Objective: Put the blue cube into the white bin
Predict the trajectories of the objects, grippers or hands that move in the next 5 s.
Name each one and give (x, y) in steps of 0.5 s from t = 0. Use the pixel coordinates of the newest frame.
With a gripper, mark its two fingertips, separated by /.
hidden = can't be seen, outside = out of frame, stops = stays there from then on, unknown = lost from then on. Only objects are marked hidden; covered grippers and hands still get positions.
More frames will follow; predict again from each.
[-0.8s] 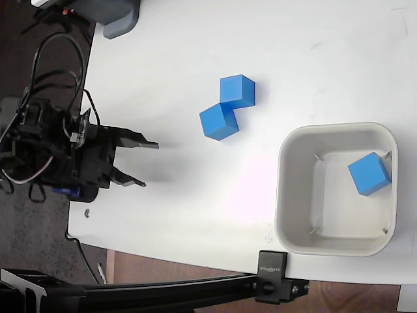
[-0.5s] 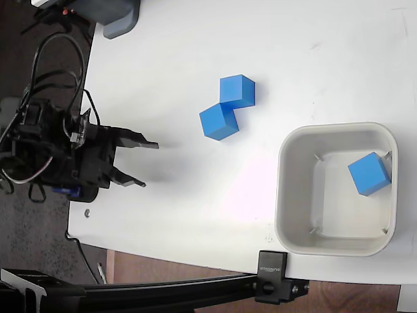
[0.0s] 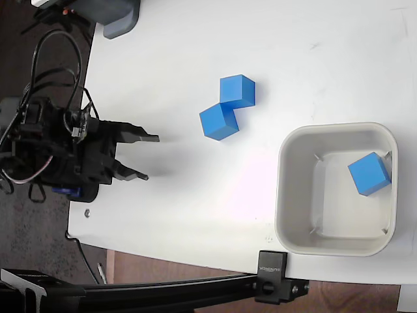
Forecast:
blue cube: (219, 122) (219, 122) (219, 122) (219, 122) (219, 122) (219, 122) (218, 122) (213, 125) (207, 128) (222, 138) (267, 160)
black robot gripper: (159, 138)/(148, 178) (158, 142)/(149, 179) (173, 126)/(170, 163) (188, 110)/(191, 146) (200, 100)/(206, 137) (207, 101)/(213, 138) (212, 102)/(218, 140) (209, 106)/(214, 140) (205, 111)/(211, 141) (215, 118)/(219, 150) (245, 130)/(244, 172)

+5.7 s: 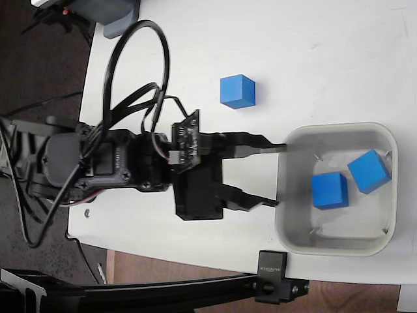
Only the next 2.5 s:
blue cube: (330, 191) (333, 193) (336, 195) stops
black robot gripper: (286, 147)/(278, 203) (241, 148)/(232, 198) (195, 148)/(185, 192) (159, 148)/(148, 188) stops

